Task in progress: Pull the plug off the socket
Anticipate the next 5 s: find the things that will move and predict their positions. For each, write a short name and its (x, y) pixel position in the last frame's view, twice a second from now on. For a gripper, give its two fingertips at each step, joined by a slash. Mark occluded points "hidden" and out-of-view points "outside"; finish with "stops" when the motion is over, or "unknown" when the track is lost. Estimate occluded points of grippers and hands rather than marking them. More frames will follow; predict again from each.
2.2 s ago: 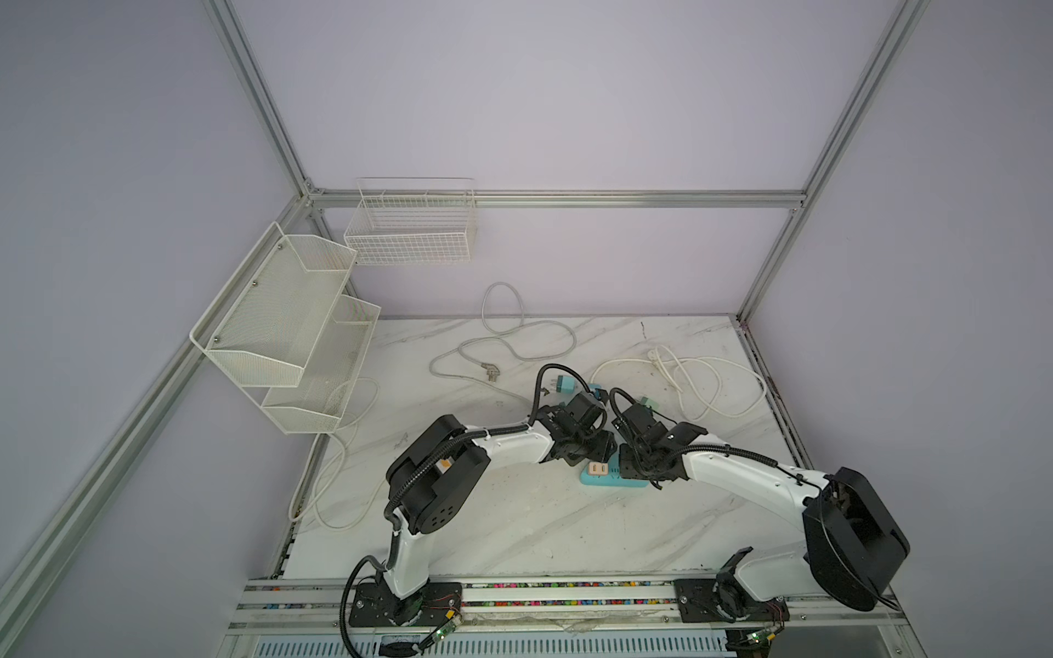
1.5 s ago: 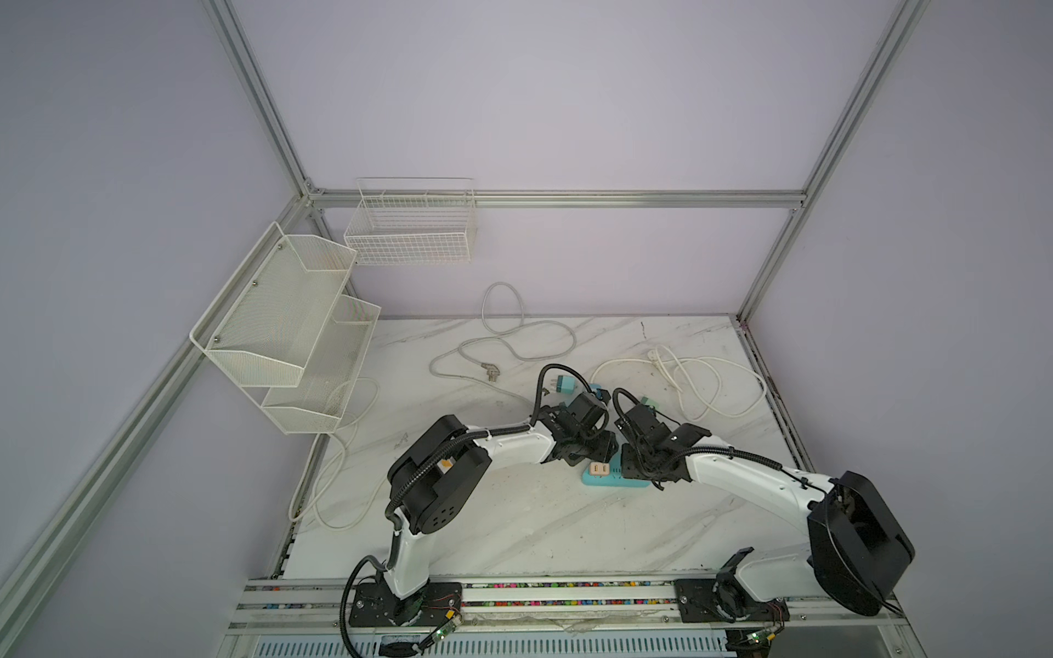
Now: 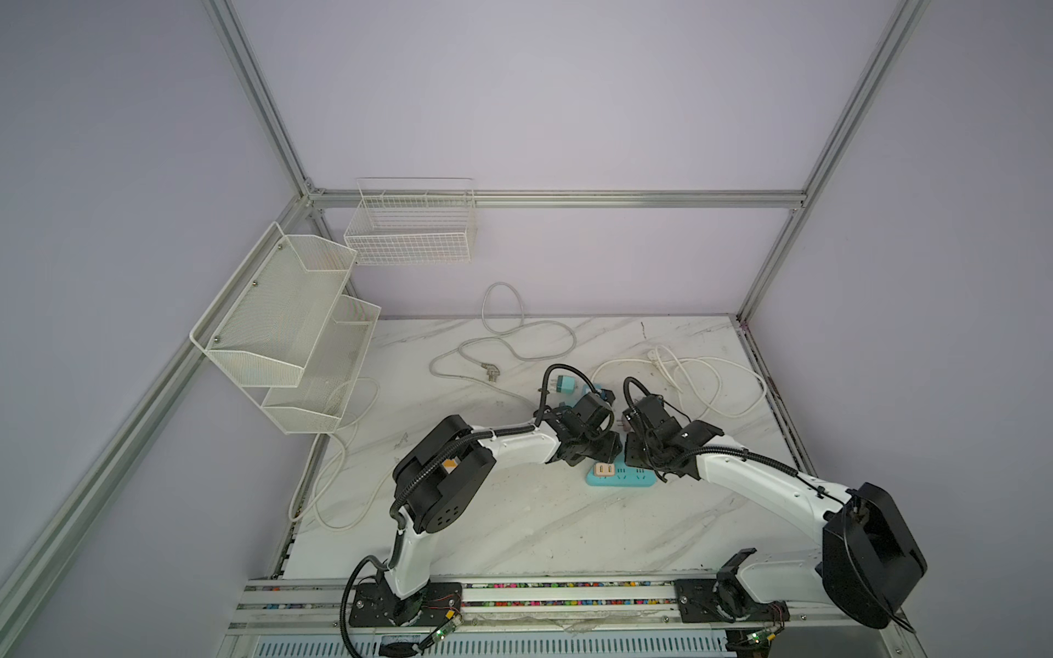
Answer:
robot's left gripper: (601, 448)/(616, 453) (599, 447)/(616, 453) (594, 445)/(614, 452) (588, 442)/(608, 450) (586, 440)/(607, 448) (584, 431)/(605, 438) (571, 424)/(592, 431) (544, 449)/(566, 451) (546, 471)/(565, 471) (566, 477)/(582, 478) (570, 480)/(585, 481)
robot's right gripper: (629, 451)/(648, 454) (644, 436)/(662, 442) (657, 429)/(674, 436) (659, 418)/(676, 424) (658, 419)/(674, 426) (655, 421)/(675, 429) (655, 410)/(680, 421) (621, 414)/(651, 419) (596, 440)/(628, 441) (587, 462)/(621, 462) (595, 470)/(625, 469)

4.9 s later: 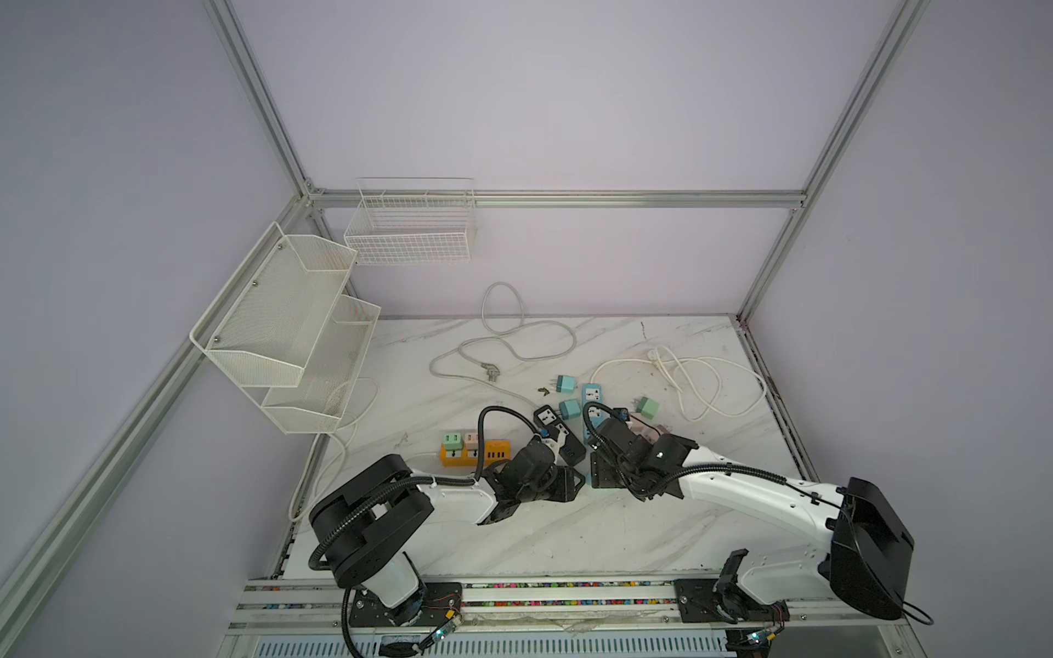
robot's left gripper: (570, 479)/(585, 480) (573, 480)/(586, 481) (577, 476)/(589, 478) (582, 473)/(593, 474) (583, 472)/(592, 473) (581, 473)/(592, 474) (582, 466)/(596, 467) stops

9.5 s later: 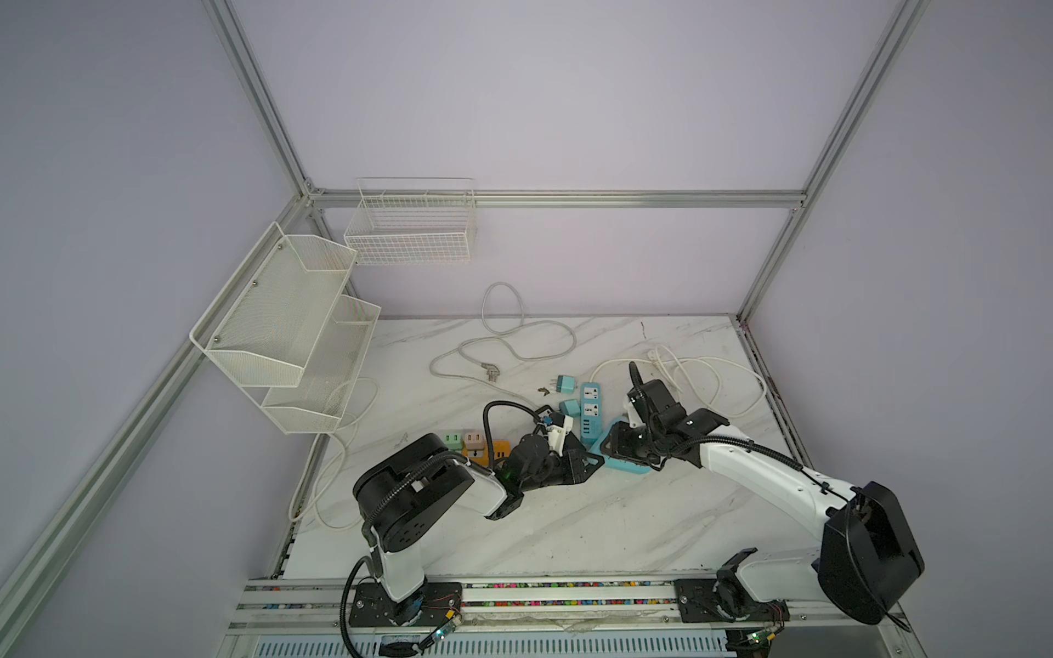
pink plug: hidden hidden hidden hidden hidden (607, 449) (628, 439) (659, 438) (663, 449) (663, 461) (664, 470)
robot's left gripper: (596, 465)/(603, 464) (593, 464)/(600, 464) (590, 463)/(596, 462) (590, 465)/(597, 463) (590, 465)/(597, 464) (588, 465)/(595, 464) (590, 471)/(597, 470) (594, 480)/(602, 480) (596, 485)/(604, 485) stops
robot's right gripper: (603, 446)/(620, 451) (601, 448)/(618, 452) (596, 447)/(613, 450) (598, 448)/(614, 451) (599, 449)/(616, 452) (600, 446)/(617, 449) (627, 429)/(644, 434) (664, 433)/(682, 441) (667, 445)/(685, 454) (663, 454)/(681, 463) (660, 455)/(681, 466)

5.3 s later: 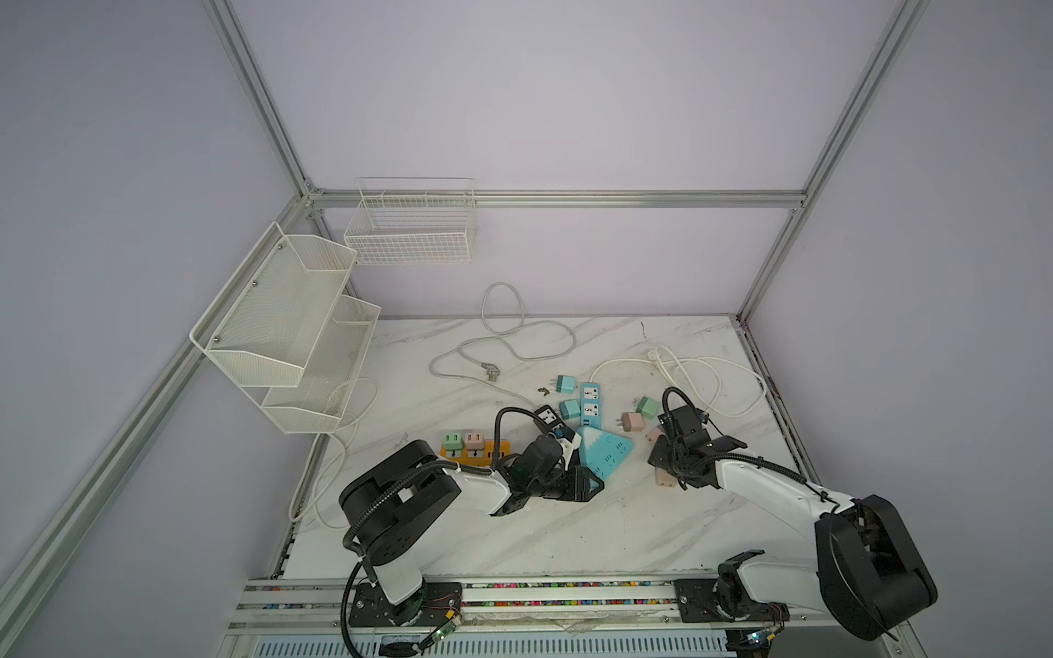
pink plug: (474, 439) (474, 439) hidden (474, 439) (474, 439) (474, 439) (474, 441) (494, 449) (514, 455) stops
orange power strip: (474, 452) (474, 452) hidden (474, 452) (474, 452) (474, 452) (475, 456) (495, 462) (515, 468) stops
robot's left gripper: (584, 485)/(603, 486) (556, 470)/(581, 474) (495, 449)/(523, 449) (451, 438)/(477, 430) (439, 461)/(463, 447) (435, 468)/(458, 453) (435, 468)/(458, 452) (443, 472)/(465, 457) (470, 476)/(489, 464) (492, 473)/(507, 465) (499, 478)/(513, 470)
robot's right gripper: (657, 454)/(684, 468) (639, 412)/(672, 424) (549, 416)/(578, 407) (490, 432)/(511, 412) (467, 453)/(482, 429) (467, 458)/(476, 440) (470, 456)/(475, 444) (492, 459)/(499, 449) (517, 464)/(526, 456) stops

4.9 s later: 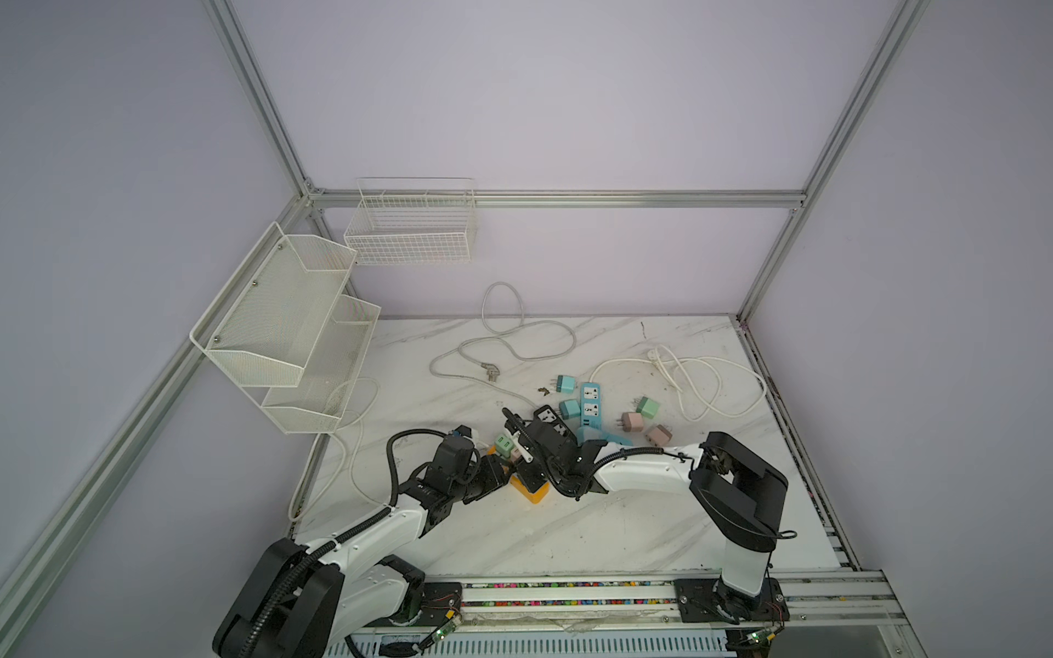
pink plug: (518, 459) (518, 459) (518, 459) (522, 448) (525, 438) (521, 431) (518, 425) (515, 420) stops
robot's left gripper: (499, 476)/(513, 468) (497, 483)/(511, 475) (500, 480)/(512, 473) (502, 479)/(513, 472) (500, 479)/(514, 471) (494, 473)/(511, 465) (485, 461)/(506, 453) (477, 463)/(501, 454) (472, 463)/(498, 453) stops
robot's right gripper: (514, 469)/(523, 461) (512, 469)/(521, 461) (513, 467)/(522, 460) (515, 464)/(525, 456) (519, 451)/(529, 444) (531, 423)/(541, 420) (517, 421)/(527, 421) (508, 421)/(517, 421) (503, 422)/(512, 422) (505, 423)/(518, 423) (506, 415)/(528, 415)

